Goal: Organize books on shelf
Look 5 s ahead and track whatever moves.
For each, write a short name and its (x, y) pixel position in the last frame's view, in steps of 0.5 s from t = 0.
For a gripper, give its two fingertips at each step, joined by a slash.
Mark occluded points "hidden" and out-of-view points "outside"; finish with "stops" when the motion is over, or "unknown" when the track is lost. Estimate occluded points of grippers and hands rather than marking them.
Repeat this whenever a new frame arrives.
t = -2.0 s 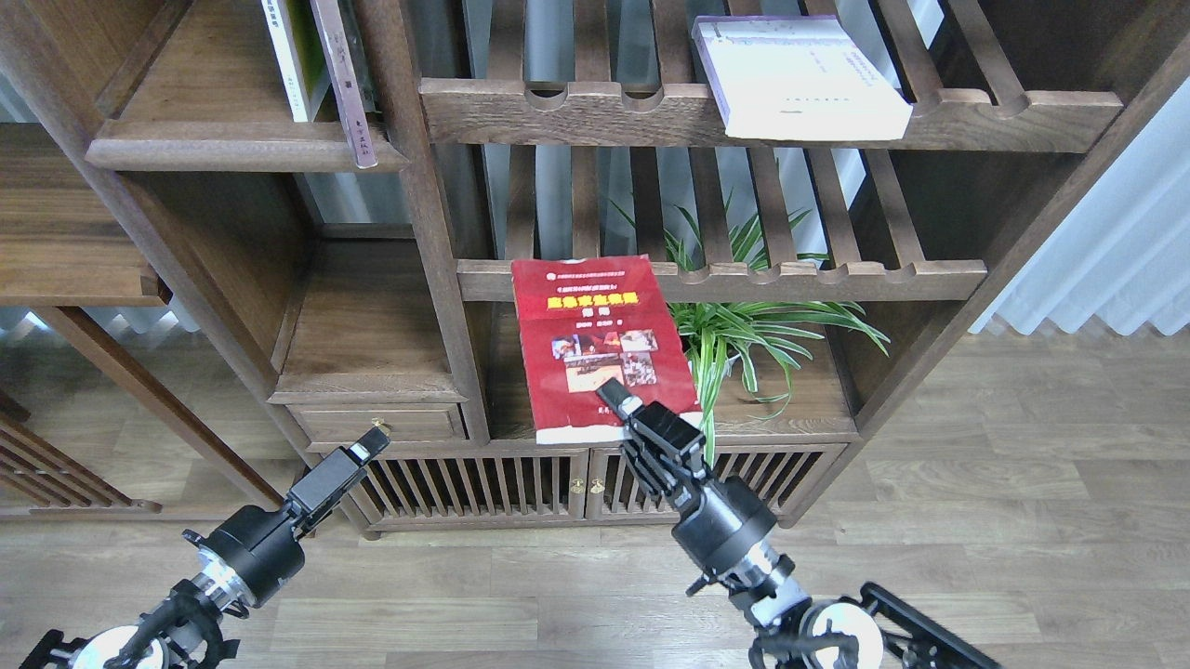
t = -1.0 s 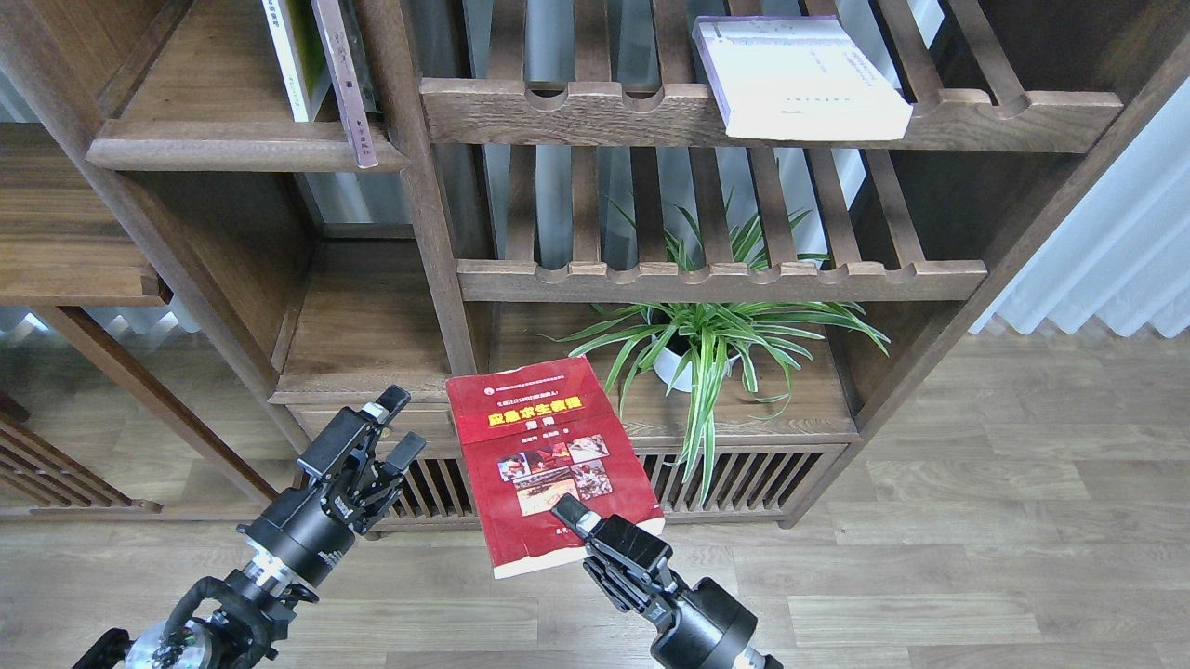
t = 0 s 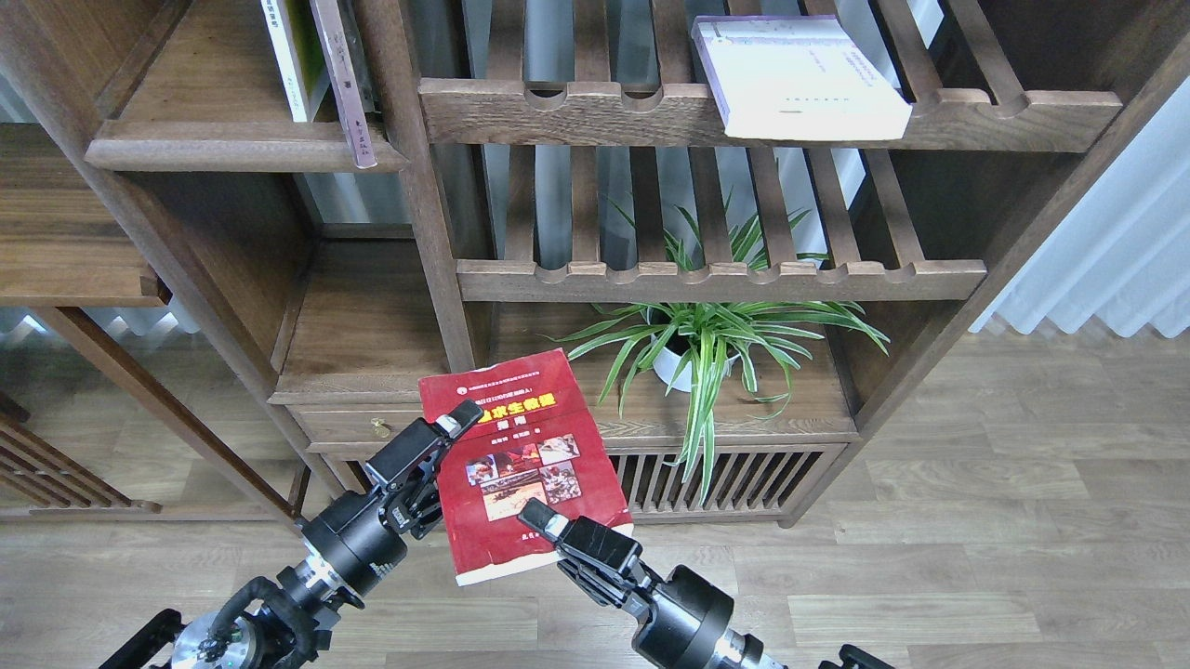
red book: (523, 463) (525, 469) (515, 468) (467, 458) (396, 448) (254, 425) (185, 334) (147, 197) (52, 11) (11, 4) (123, 1)
robot's left gripper: (482, 406)/(521, 444) (506, 437)/(512, 442) (485, 448)/(490, 453) (468, 440)/(472, 445) (357, 444)/(362, 448) (218, 408)/(224, 412) (175, 333)/(181, 337) (79, 117)/(85, 123) outside outside outside
robot's right gripper: (526, 495)/(519, 504) (527, 495)/(519, 504) (541, 475)/(531, 487) (593, 438)/(538, 505) (615, 413)/(552, 479) (602, 416)/(538, 481) (594, 425)/(530, 490) (593, 427)/(530, 491) (592, 428)/(529, 493) (583, 427)/(519, 492) (583, 428)/(519, 492)

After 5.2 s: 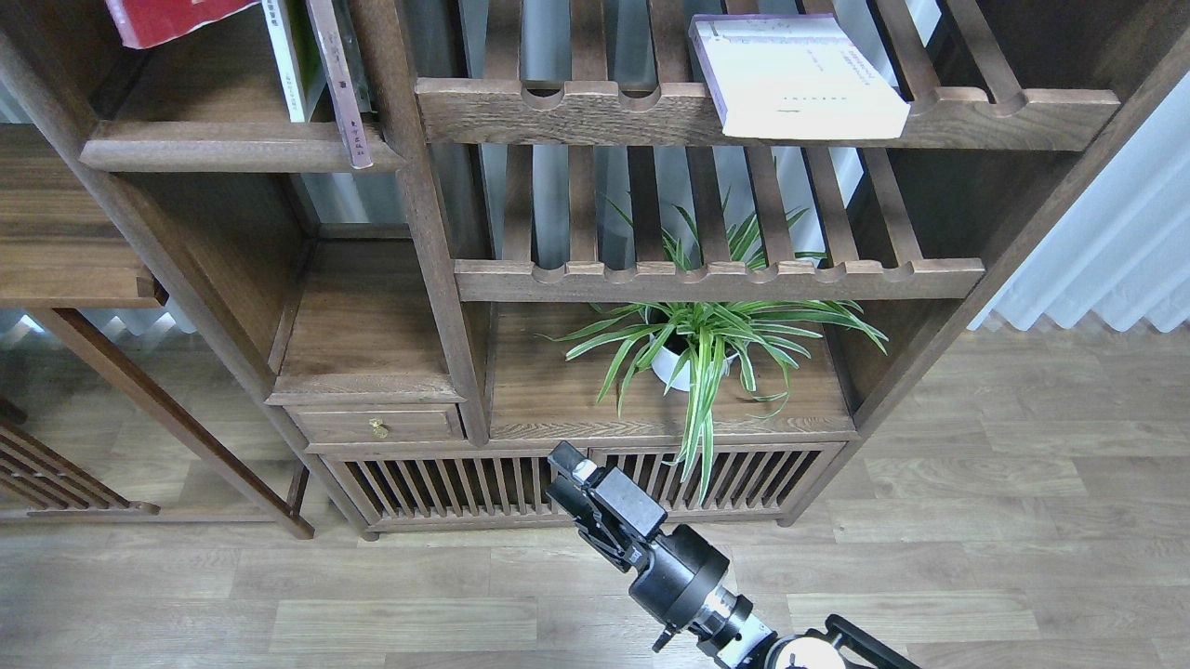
red book: (171, 0) (213, 0) (214, 0) (226, 0) (236, 0) (248, 19) (253, 35) stops
robot's left gripper: outside outside outside outside outside outside outside outside outside/(249, 27) (223, 42)/(241, 96) (236, 85)/(261, 137)
robot's right gripper: (585, 426)/(520, 490) (587, 424)/(522, 487) (587, 422)/(522, 486) (588, 421)/(522, 485) (586, 422)/(520, 485) (589, 427)/(524, 490) (593, 422)/(527, 484) (595, 422)/(529, 483) (597, 434)/(531, 495) (599, 437)/(532, 499) (630, 400)/(560, 454)

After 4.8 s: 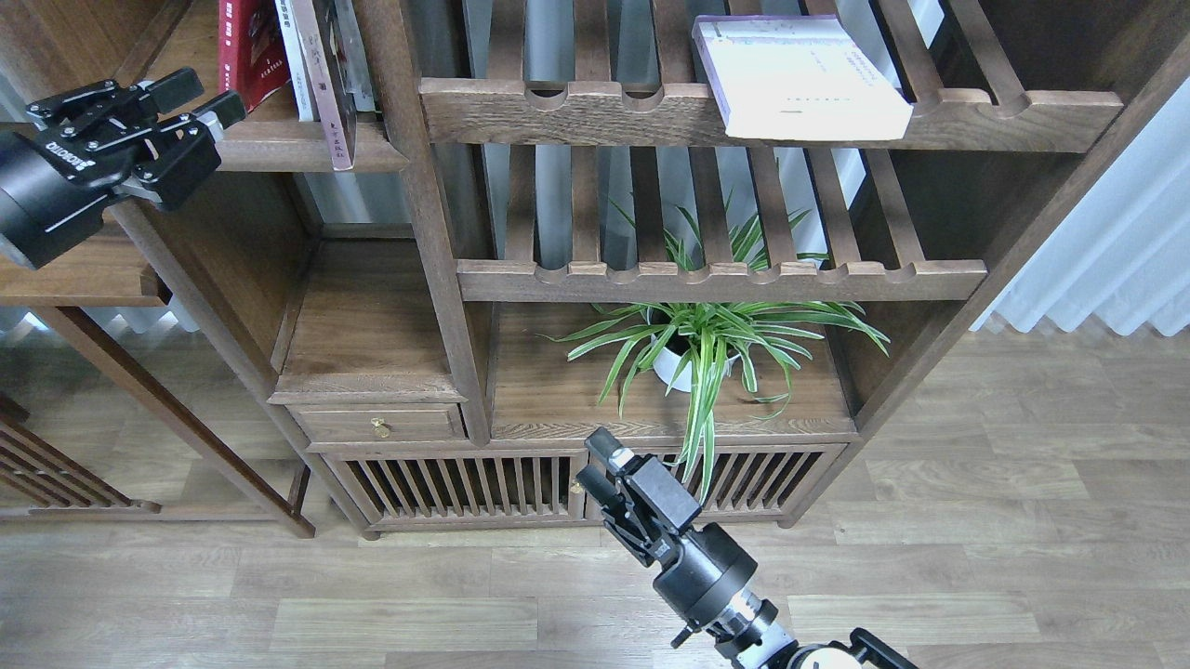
white book: (800, 78) (800, 78) (800, 78) (800, 78) (800, 78) (800, 78) (792, 71) (780, 145) (767, 221) (657, 371) (593, 405)
robot's left gripper: (214, 54)/(236, 108) (288, 175)/(318, 222) (319, 310)/(346, 352) (318, 319)/(345, 361) (316, 320)/(343, 361) (311, 314)/(339, 356) (305, 304)/(335, 347) (307, 304)/(340, 348) (335, 293)/(381, 336) (426, 339)/(472, 382) (495, 346)/(542, 390)
robot's right gripper: (621, 416)/(552, 472) (650, 354)/(577, 404) (726, 233)/(642, 270) (847, 129)/(754, 157) (887, 88)/(789, 119) (858, 75)/(798, 95) (826, 69)/(821, 71) (844, 94)/(838, 96) (811, 257)/(805, 259) (695, 390)/(690, 393) (645, 421)/(640, 425)

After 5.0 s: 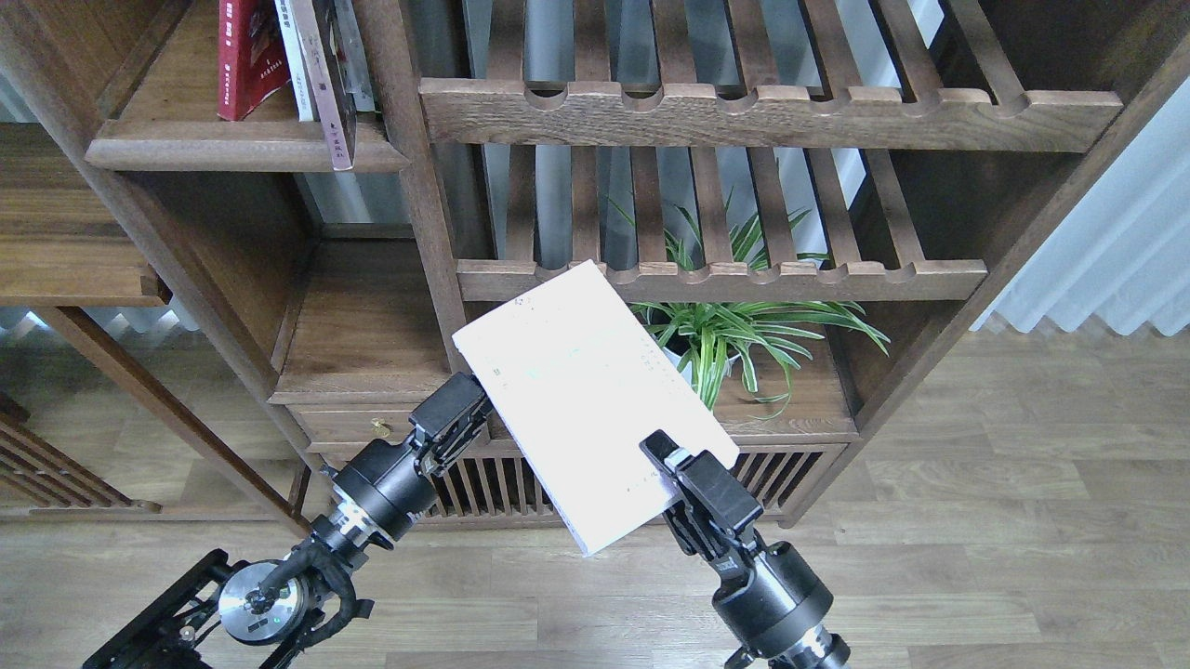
white book: (593, 405) (616, 369) (604, 361) (577, 369) (556, 379) (560, 381) (445, 366) (394, 429) (367, 431) (293, 459) (252, 378)
robot's left gripper: (495, 346)/(542, 390) (443, 368)/(489, 410) (449, 348)/(495, 389) (492, 321)/(539, 363) (530, 351)/(551, 373) (536, 363)/(537, 364) (431, 351)/(432, 352) (392, 412)/(394, 414) (359, 417)/(360, 418) (290, 445)/(291, 446) (248, 372)/(249, 373)
robot's right gripper: (645, 421)/(640, 425) (668, 377)/(663, 380) (666, 368)/(661, 371) (605, 389)/(601, 392) (602, 385)/(598, 388) (618, 382)/(588, 401) (711, 364)/(647, 402) (724, 361)/(659, 398) (726, 359)/(661, 394) stops

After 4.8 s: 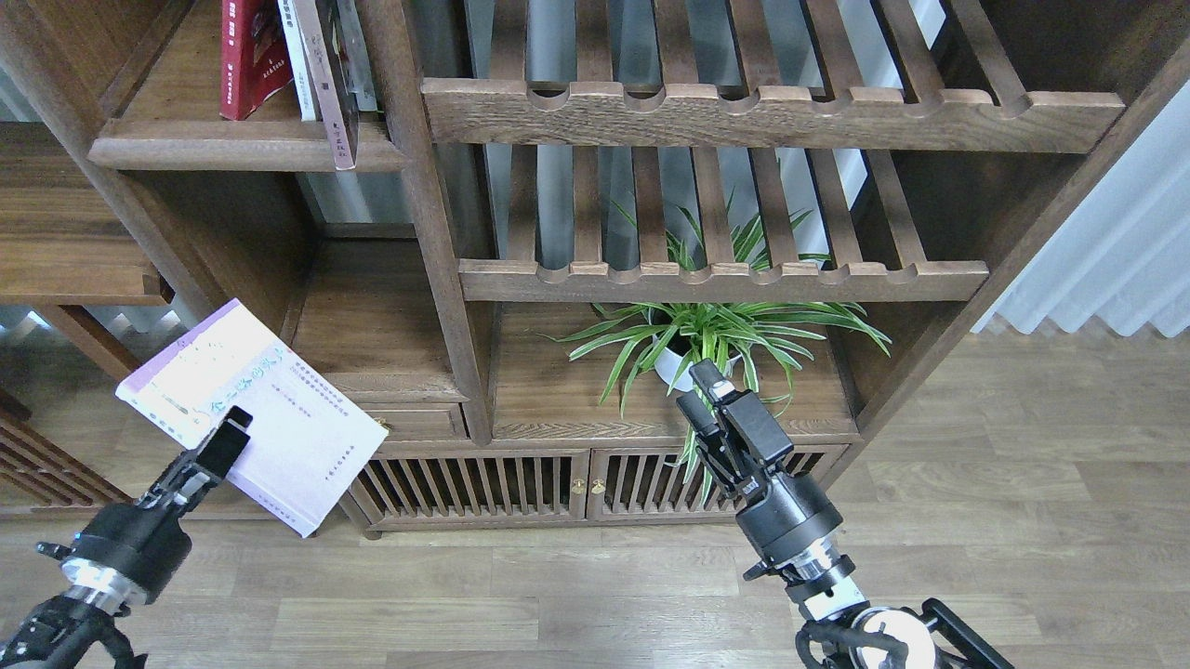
white book: (251, 416) (255, 306) (243, 239) (221, 196) (200, 154) (204, 79) (202, 15) (97, 0) (58, 0) (57, 0) (76, 0)
robot's left gripper: (251, 408)/(252, 409) (263, 266)/(264, 267) (269, 234)/(270, 235) (246, 281)/(247, 282) (203, 160)/(204, 160) outside outside outside outside outside outside
robot's right gripper: (724, 355)/(660, 390) (724, 352)/(659, 387) (723, 345)/(658, 380) (724, 346)/(660, 380) (724, 346)/(659, 380) (721, 344)/(657, 379) (719, 339)/(654, 373) (717, 328)/(652, 364) (715, 320)/(649, 356) stops

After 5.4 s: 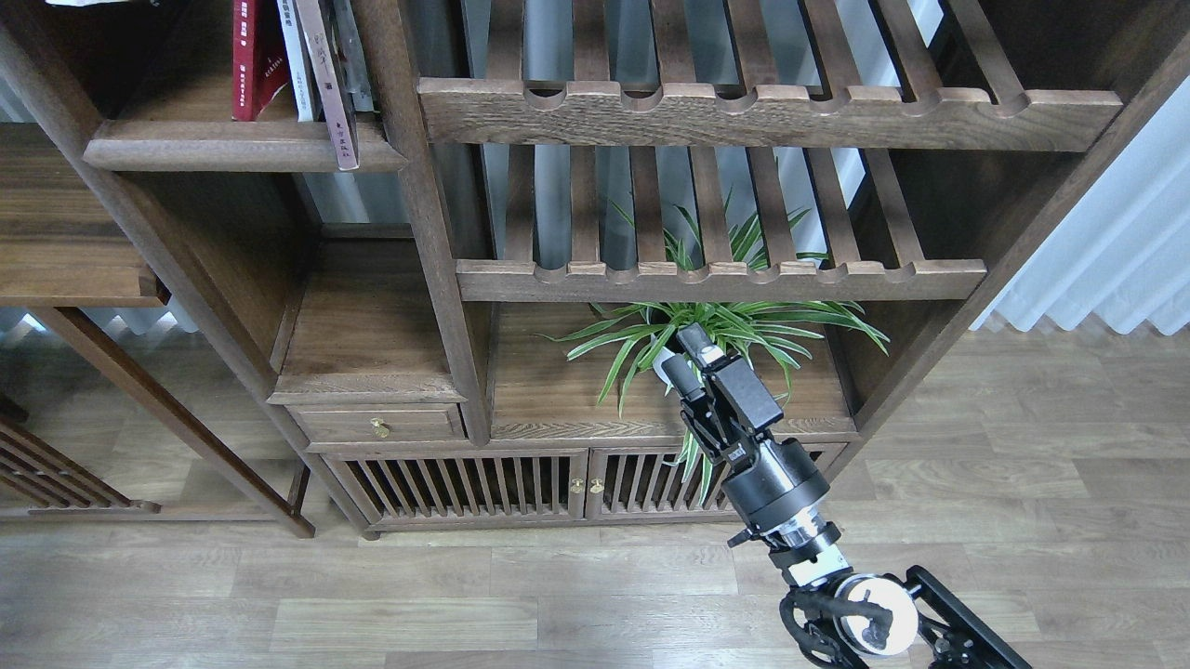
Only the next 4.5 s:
red book: (260, 43) (264, 42) (269, 42) (273, 41) (286, 41) (325, 39) (300, 41) (281, 43) stops
white book: (102, 0) (169, 0) (196, 0) (223, 0) (241, 0) (285, 30) (264, 57) (243, 63) stops
robot's left gripper: outside outside outside outside outside outside outside outside outside/(213, 39) (227, 91)/(277, 148)

